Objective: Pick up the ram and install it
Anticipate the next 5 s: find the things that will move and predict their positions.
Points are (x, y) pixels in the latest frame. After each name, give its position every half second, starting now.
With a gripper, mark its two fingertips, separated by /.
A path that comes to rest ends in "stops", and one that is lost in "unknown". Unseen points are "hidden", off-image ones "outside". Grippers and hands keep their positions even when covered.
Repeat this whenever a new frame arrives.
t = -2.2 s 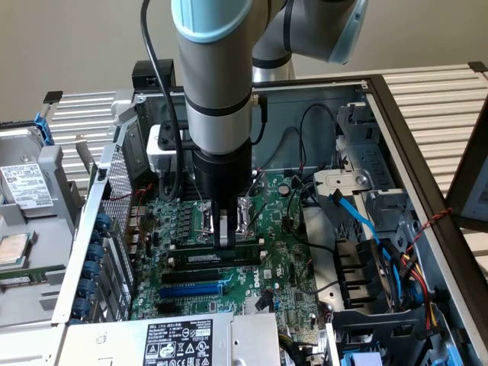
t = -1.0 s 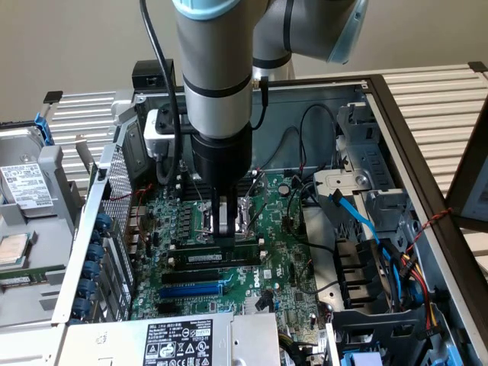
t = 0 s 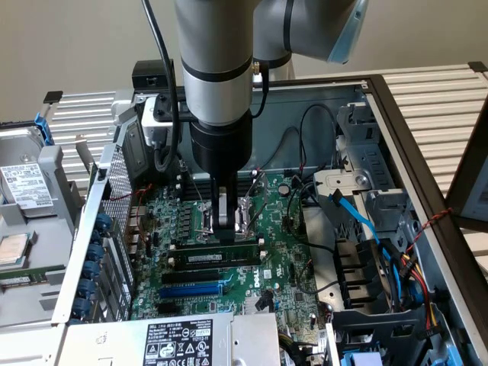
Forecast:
black two-finger gripper: (226, 246)/(225, 230) (226, 246)/(225, 230) (226, 245)/(225, 232) (226, 242)/(226, 237) (230, 243)/(229, 239) (231, 248)/(230, 244) (231, 251)/(230, 247) stops

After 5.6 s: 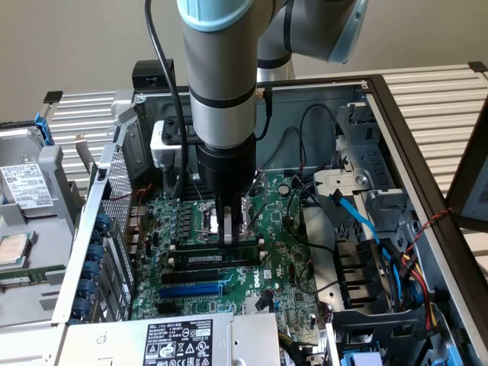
black two-finger gripper: (231, 255)/(230, 251) (231, 255)/(230, 251) (227, 252)/(226, 249) (216, 250)/(216, 247) (209, 251)/(208, 247) (206, 252)/(205, 249) (206, 253)/(205, 250) (206, 254)/(205, 251) (206, 255)/(205, 252) (207, 255)/(206, 251) (213, 249)/(212, 246)

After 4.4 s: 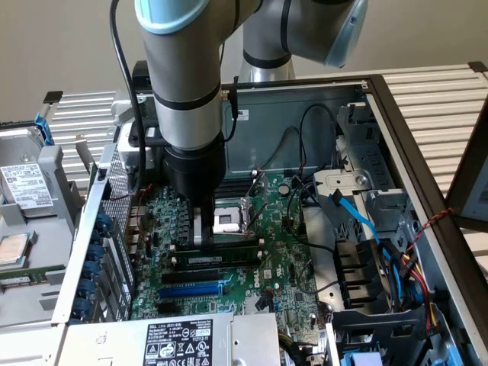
black two-finger gripper: (206, 256)/(205, 252) (212, 250)/(211, 247) (218, 245)/(217, 241) (221, 242)/(220, 239) (222, 242)/(221, 238) (222, 242)/(222, 238) (223, 242)/(222, 238) (223, 242)/(223, 239) stops

